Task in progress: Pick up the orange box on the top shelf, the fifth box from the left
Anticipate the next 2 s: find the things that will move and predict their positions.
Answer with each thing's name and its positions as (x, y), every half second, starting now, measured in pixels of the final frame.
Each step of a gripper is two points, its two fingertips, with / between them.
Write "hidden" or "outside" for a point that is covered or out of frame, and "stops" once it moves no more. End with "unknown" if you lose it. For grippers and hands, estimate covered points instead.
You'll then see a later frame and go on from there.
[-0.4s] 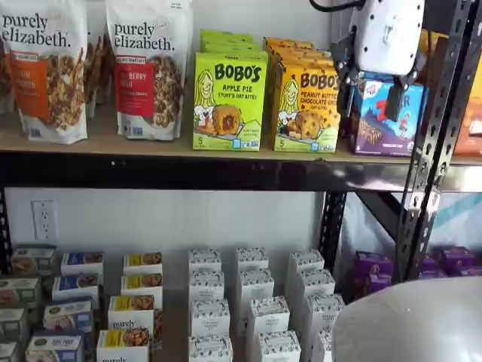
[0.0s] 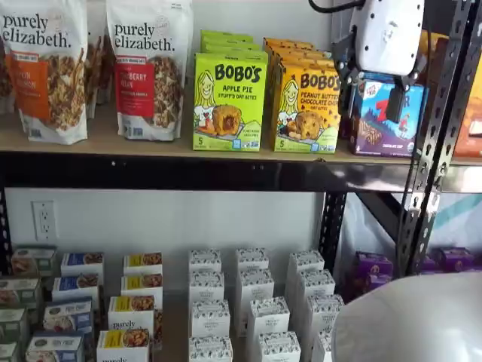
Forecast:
white gripper with black fingers: (344, 115)/(392, 121) (341, 112)/(389, 117) (322, 103)/(368, 105) (302, 90)/(346, 93) (296, 75)/(339, 77)

